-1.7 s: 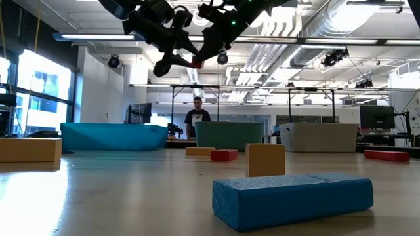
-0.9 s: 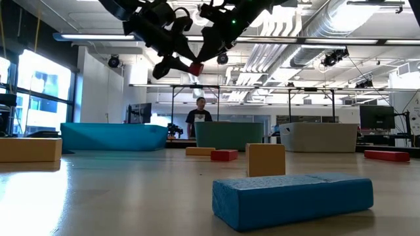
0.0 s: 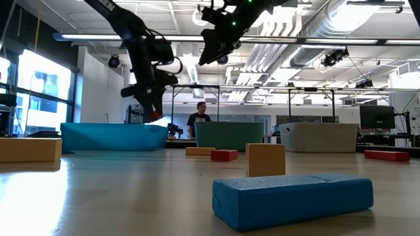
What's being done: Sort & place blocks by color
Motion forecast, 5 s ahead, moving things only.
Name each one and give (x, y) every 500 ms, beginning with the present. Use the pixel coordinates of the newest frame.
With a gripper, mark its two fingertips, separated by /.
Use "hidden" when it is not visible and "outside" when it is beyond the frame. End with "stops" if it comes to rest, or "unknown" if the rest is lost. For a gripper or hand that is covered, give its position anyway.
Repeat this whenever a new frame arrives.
yellow block: (265, 160) (265, 160) (265, 160) (265, 160) (265, 160) (265, 160) (265, 160) (265, 160) (265, 160) (255, 160) (242, 155)
robot's left gripper: (154, 115)/(158, 114) (149, 125)/(155, 125) (148, 125)/(157, 125) (157, 110)/(165, 107) (164, 84)/(171, 78) (161, 80)/(169, 72) stops
robot's right gripper: (200, 64)/(206, 63) (201, 67)/(209, 67) (216, 80)/(226, 82) (211, 77)/(217, 82) (227, 74)/(228, 84) (255, 55)/(232, 63) (270, 42)/(233, 43) (271, 104)/(228, 100) (280, 147)/(236, 143) (275, 164)/(242, 161) (259, 158)/(242, 157)

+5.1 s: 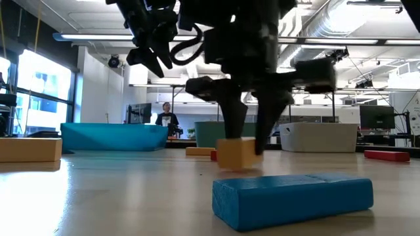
yellow block: (240, 153) (230, 124) (219, 93) (232, 79) (260, 87) hidden hidden hidden hidden hidden hidden
robot's left gripper: (163, 77)/(170, 69) (162, 78)/(169, 73) (163, 80)/(170, 76) (172, 74)/(178, 71) (179, 67)/(186, 64) (181, 65)/(188, 63) (183, 75)/(190, 72) (183, 75)/(190, 72) (181, 76)/(189, 73) (160, 77)/(167, 74) (137, 85)/(145, 82)
robot's right gripper: (254, 152)/(238, 151) (240, 123)/(231, 124) (225, 93)/(222, 93) (236, 74)/(237, 74) (259, 87)/(262, 86) (296, 107)/(299, 105) (310, 129)/(315, 128) (309, 133)/(315, 131) (309, 133)/(314, 131) (301, 120)/(310, 118) (286, 100)/(296, 100)

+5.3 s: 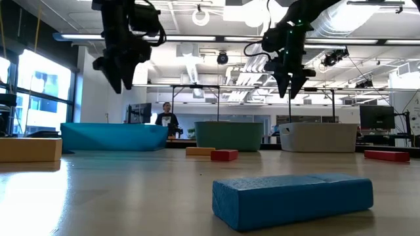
blue block: (62, 151) (62, 151) (62, 151) (62, 151) (62, 151) (86, 139) (117, 125) (148, 110) (192, 83) (207, 88) (208, 114)
robot's left gripper: (120, 93)/(128, 89) (97, 106)/(107, 104) (59, 123)/(69, 124) (37, 138)/(46, 139) (42, 145)/(50, 147) (42, 152)/(48, 153) (59, 147)/(63, 147) (142, 116)/(146, 112) (194, 88)/(197, 83) (211, 92)/(214, 87) (208, 117)/(211, 114)
robot's right gripper: (282, 98)/(292, 99) (280, 97)/(288, 98) (278, 96)/(285, 97) (278, 96)/(285, 97) (277, 96)/(284, 97) (277, 96)/(284, 97) (275, 96)/(283, 97) (274, 96)/(282, 97) (273, 95)/(282, 97) (268, 94)/(278, 96) (261, 92)/(272, 94)

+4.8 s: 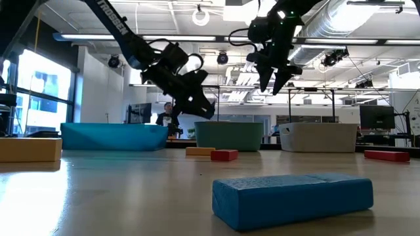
blue block: (209, 110) (207, 119) hidden hidden hidden hidden hidden hidden hidden hidden hidden
robot's left gripper: (210, 115)/(213, 111) (205, 119)/(211, 115) (204, 104)/(210, 99) (194, 77)/(199, 70) (191, 71)/(195, 62) (188, 72)/(192, 62) stops
robot's right gripper: (263, 93)/(273, 95) (255, 89)/(266, 92) (247, 80)/(257, 87) (259, 69)/(263, 79) (314, 50)/(309, 65) (414, 56)/(389, 67) outside outside outside outside outside

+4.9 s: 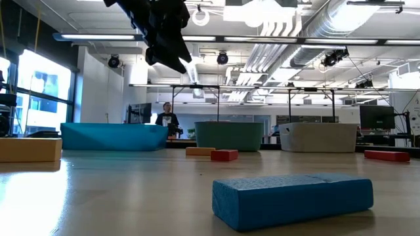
yellow block: hidden (417, 47) (340, 52) (307, 68) (317, 89) (327, 110) hidden hidden hidden hidden hidden
robot's left gripper: (185, 72)/(190, 63) (186, 71)/(191, 62) (187, 71)/(192, 62) (190, 70)/(197, 65) (186, 70)/(193, 68) (184, 70)/(190, 68) (187, 67)/(193, 65) (187, 67)/(194, 65) (187, 70)/(195, 64) (195, 64)/(203, 57) (194, 62)/(205, 53)
robot's right gripper: outside outside (316, 48)/(319, 53) (282, 64)/(287, 65) (305, 87)/(311, 86) (320, 114)/(326, 114) (322, 119)/(333, 119) (304, 109)/(313, 110) (277, 72)/(284, 75) (274, 61)/(281, 65) (271, 62)/(279, 66)

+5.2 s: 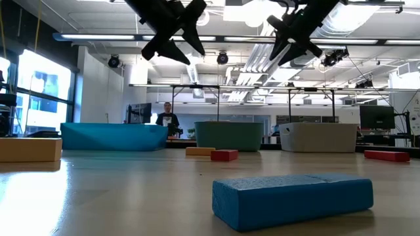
red block: (224, 155) (224, 155) (224, 155) (224, 155) (224, 155) (224, 155) (224, 155) (221, 138) (197, 103) (158, 99) (138, 112)
robot's left gripper: (191, 63)/(204, 54) (198, 90)/(214, 82) (205, 122)/(225, 113) (219, 128)/(240, 123) (217, 136)/(238, 133) (216, 156)/(237, 154) (215, 159)/(227, 160) (221, 149)/(228, 149) (198, 100)/(202, 101) (154, 99)/(158, 100) (131, 118)/(136, 119)
robot's right gripper: (270, 61)/(277, 65) (276, 66)/(283, 70) (287, 73)/(295, 75) (289, 74)/(297, 77) (290, 75)/(298, 77) (290, 74)/(297, 77) (290, 75)/(297, 77) (289, 74)/(297, 77) (290, 74)/(298, 78) (297, 76)/(306, 80) (296, 75)/(306, 79)

